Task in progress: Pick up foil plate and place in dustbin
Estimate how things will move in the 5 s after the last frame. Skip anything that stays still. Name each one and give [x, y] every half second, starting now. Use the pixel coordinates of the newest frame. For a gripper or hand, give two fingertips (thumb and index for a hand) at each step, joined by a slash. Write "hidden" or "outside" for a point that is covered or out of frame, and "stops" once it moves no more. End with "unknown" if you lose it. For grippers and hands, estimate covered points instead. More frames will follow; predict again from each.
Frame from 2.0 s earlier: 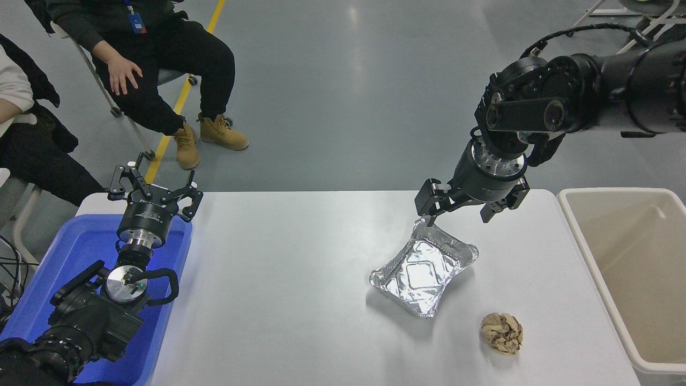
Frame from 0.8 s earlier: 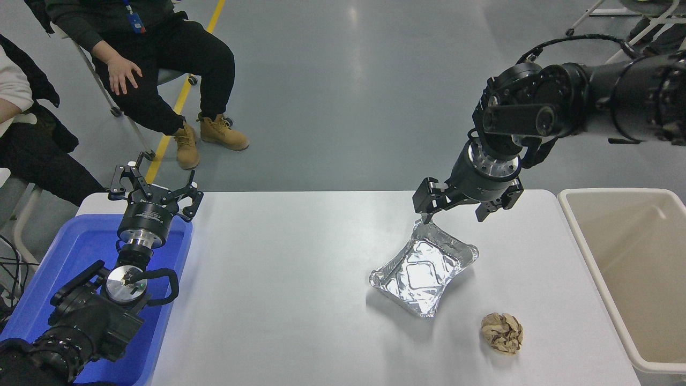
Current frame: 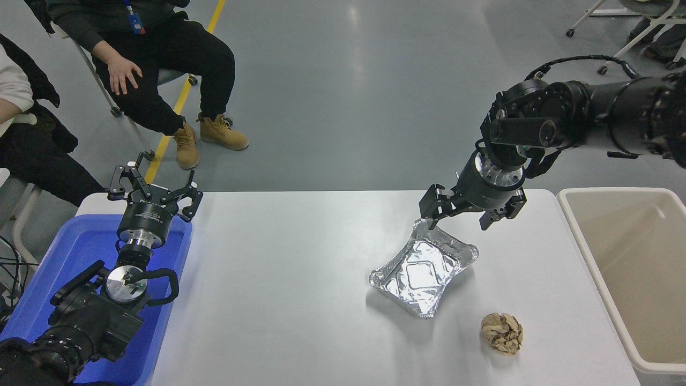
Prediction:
silver foil plate: [424, 269] [424, 269] [424, 269] [424, 269] [424, 269] [424, 269] [425, 270] [426, 270] [434, 244] [457, 189] [476, 142]
human hand on the left: [141, 75]/[136, 88] [141, 75]/[136, 88] [168, 69]/[166, 77] [174, 68]/[173, 76] [177, 67]/[177, 75] stops
robot's right gripper: [435, 224]/[483, 225] [424, 223]/[471, 226] [440, 220]/[481, 238] [451, 241]/[487, 268] [437, 264]/[472, 291] [437, 274]/[470, 296] [444, 284]/[468, 298] [447, 293]/[447, 293] [450, 276]/[450, 276] [488, 208]/[488, 208] [511, 157]/[511, 157]

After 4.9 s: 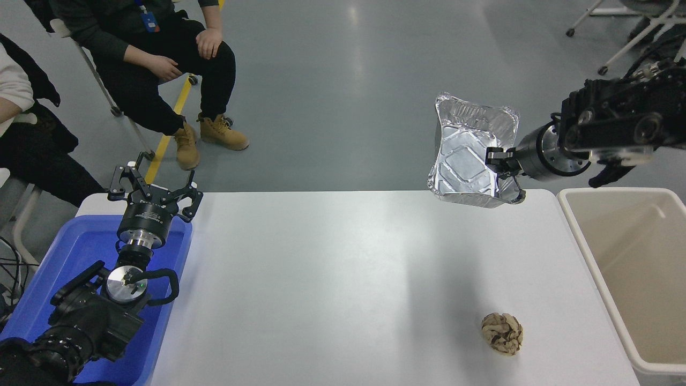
silver foil plate: [475, 150] [482, 111] [543, 98] [625, 131] [672, 194] [681, 249] [667, 301] hidden hidden hidden hidden
human hand on the left: [178, 65]/[179, 74] [178, 65]/[179, 74] [178, 65]/[179, 74] [178, 65]/[179, 74] [178, 65]/[179, 74] [178, 65]/[179, 74] [178, 65]/[179, 74] [175, 65]/[176, 74] [181, 74]/[179, 84] [196, 79]/[195, 89] [200, 87]/[203, 99]
human hand on the right: [197, 46]/[200, 56] [197, 46]/[200, 56] [197, 46]/[200, 56] [197, 46]/[200, 57] [197, 46]/[200, 57] [197, 46]/[201, 58] [197, 46]/[202, 58] [173, 68]/[175, 81] [166, 77]/[168, 89] [184, 80]/[186, 91] [192, 86]/[195, 98]
robot's right gripper: [508, 167]/[508, 167] [521, 121]/[521, 121] [569, 114]/[569, 114] [675, 151]/[675, 151] outside outside outside outside [660, 91]/outside [510, 67]/[553, 85] [450, 127]/[497, 133]

